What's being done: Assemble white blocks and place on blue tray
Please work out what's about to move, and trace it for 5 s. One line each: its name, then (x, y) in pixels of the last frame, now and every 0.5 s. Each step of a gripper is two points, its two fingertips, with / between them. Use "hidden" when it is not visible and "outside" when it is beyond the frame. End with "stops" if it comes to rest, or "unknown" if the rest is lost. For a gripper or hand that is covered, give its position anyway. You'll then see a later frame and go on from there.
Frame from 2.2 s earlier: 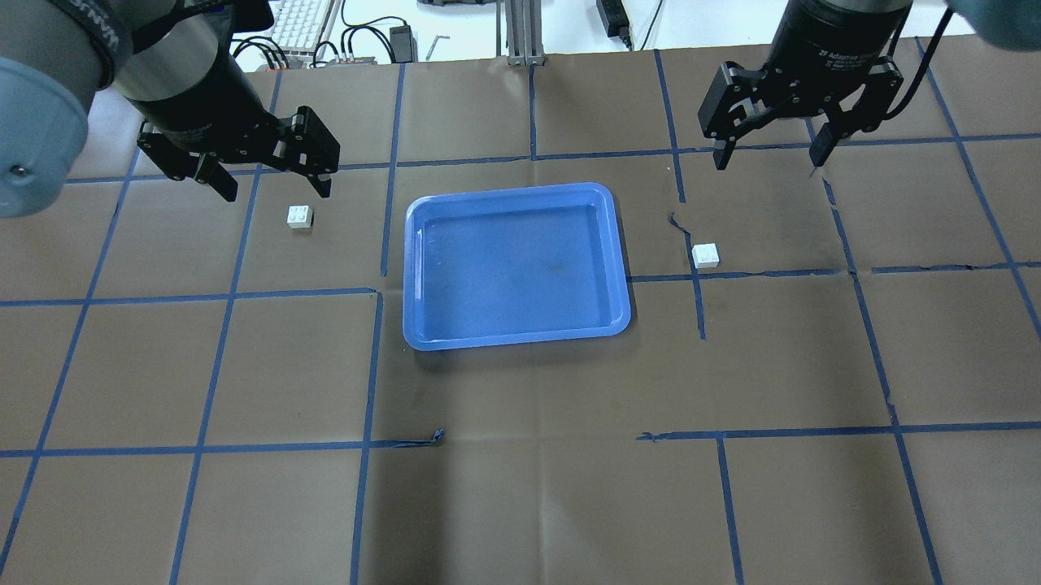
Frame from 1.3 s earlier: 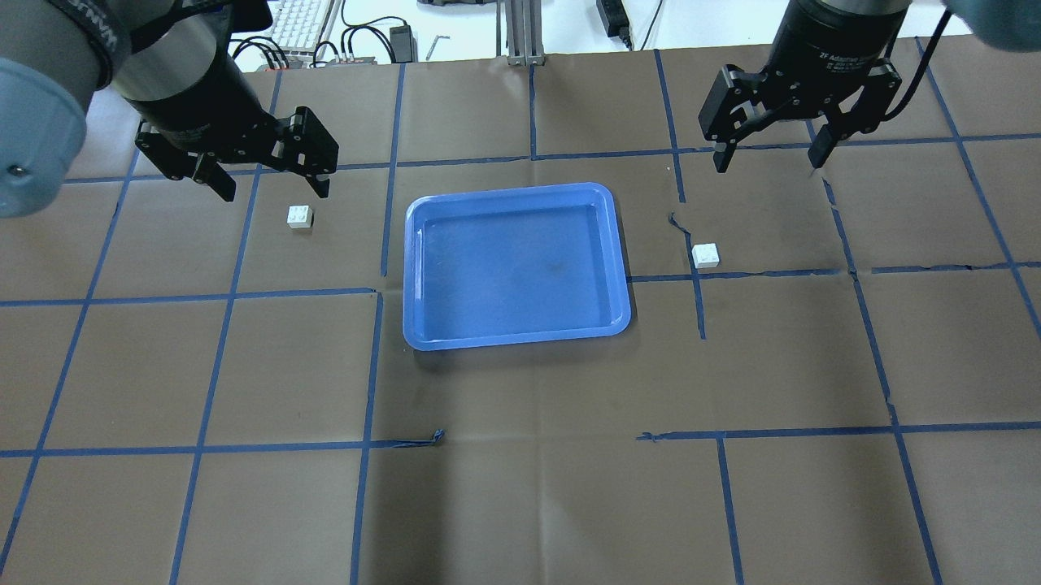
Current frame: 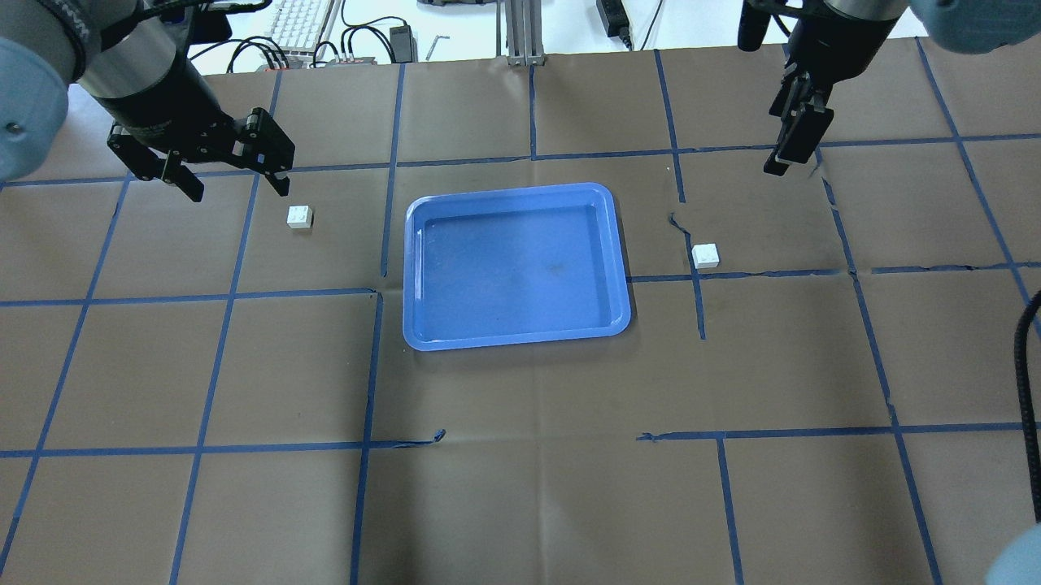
white block: (299, 218) (299, 218) (299, 218) (299, 218) (299, 218) (299, 218) (302, 216) (323, 209) (372, 208) (427, 233) (469, 264)
white block: (704, 255) (704, 255) (704, 255) (704, 255) (704, 255) (704, 255) (704, 255) (712, 236) (722, 210) stops
robot's left gripper: (205, 191)/(278, 187) (229, 180)/(290, 177) (257, 196)/(311, 194) (271, 213)/(323, 212) (277, 217)/(327, 216) (279, 216)/(327, 216) (295, 218)/(314, 218) (299, 209)/(318, 213) (371, 202)/(385, 215) (446, 225)/(452, 243) (462, 256)/(464, 274)
robot's right gripper: (773, 172)/(771, 120) (744, 197)/(730, 146) (720, 236)/(704, 185) (714, 258)/(697, 210) (713, 273)/(696, 225) (711, 274)/(697, 232) (707, 269)/(697, 238) (708, 253)/(702, 234) (722, 220)/(718, 200) (725, 213)/(723, 192) (717, 220)/(716, 198)

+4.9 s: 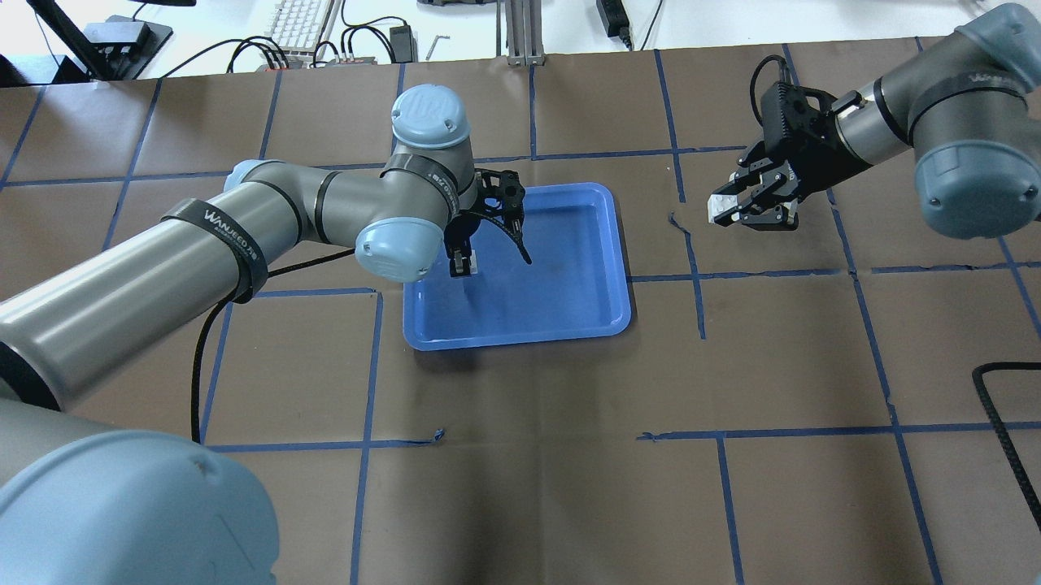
white block: (465, 263) (485, 268) (503, 271) stops
white block: (722, 208) (715, 211) (712, 219) (710, 222) (697, 225) (658, 233) (609, 245) (560, 258) (545, 261) (532, 264) (526, 266)
robot's left gripper: (460, 253)/(462, 271) (481, 257)/(483, 276) (498, 259)/(500, 281) (496, 235)/(501, 276) (436, 198)/(449, 248) (344, 203)/(380, 253) (294, 188)/(356, 227) (255, 186)/(335, 199) stops
robot's right gripper: (720, 221)/(719, 199) (711, 220)/(711, 198) (708, 231)/(707, 210) (707, 233)/(706, 212) (695, 236)/(694, 214) (630, 247)/(627, 226) (578, 262)/(576, 241) (551, 270)/(550, 250) (535, 270)/(536, 251) (525, 273)/(525, 255) (523, 274)/(524, 256)

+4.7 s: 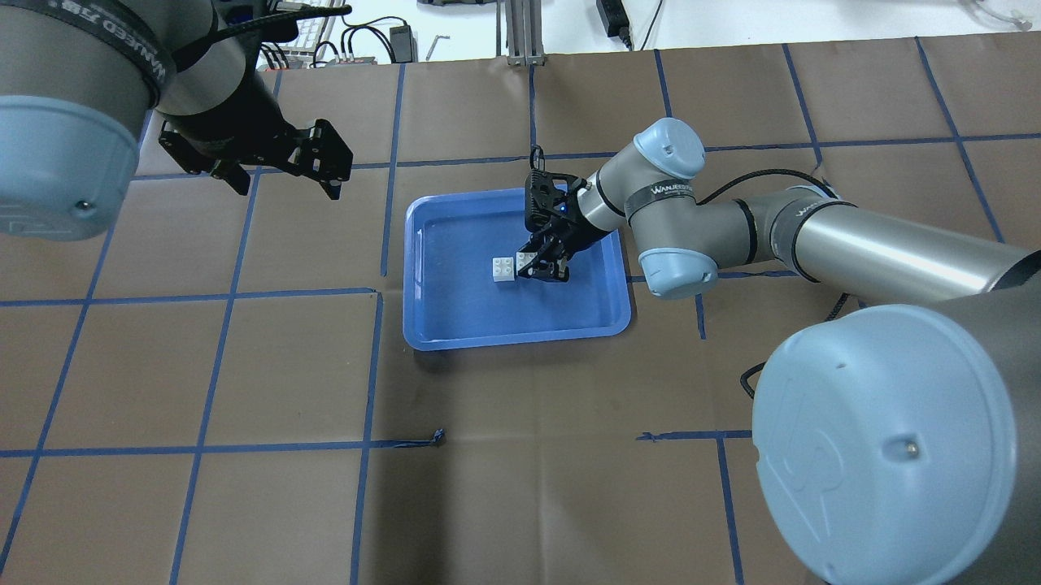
robot's right gripper: (524, 274)/(524, 255) (523, 275)/(523, 256) (518, 278)/(519, 260) (519, 279)/(519, 260) (518, 279)/(519, 261) (518, 279)/(519, 261) (518, 281)/(519, 259) (518, 282)/(519, 256) (526, 275)/(530, 228) (578, 254)/(592, 207) (667, 232)/(693, 185)

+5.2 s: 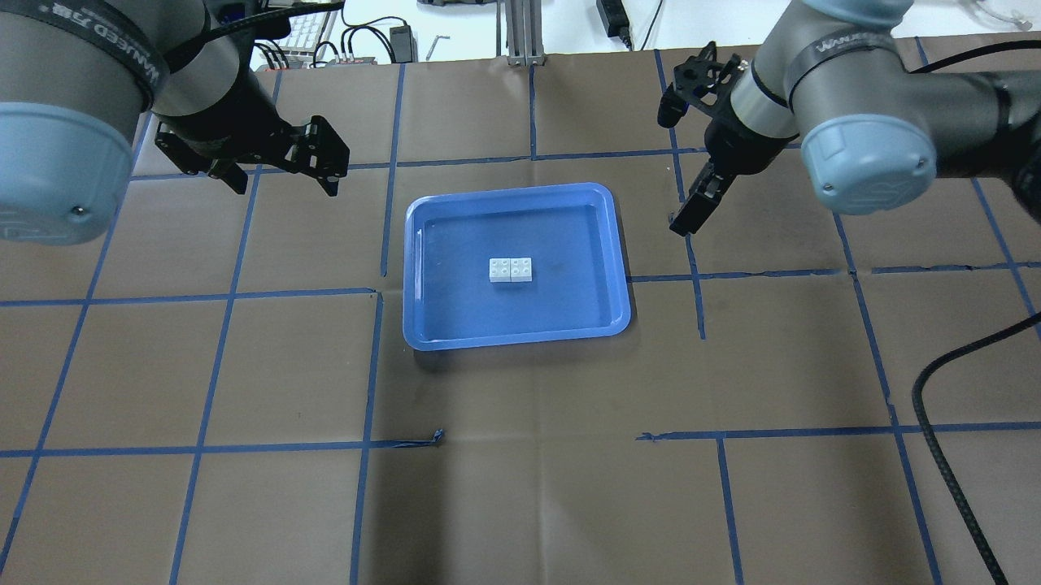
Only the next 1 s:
robot's right gripper: (697, 219)/(736, 177) (733, 192)/(805, 172) (725, 179)/(814, 171)

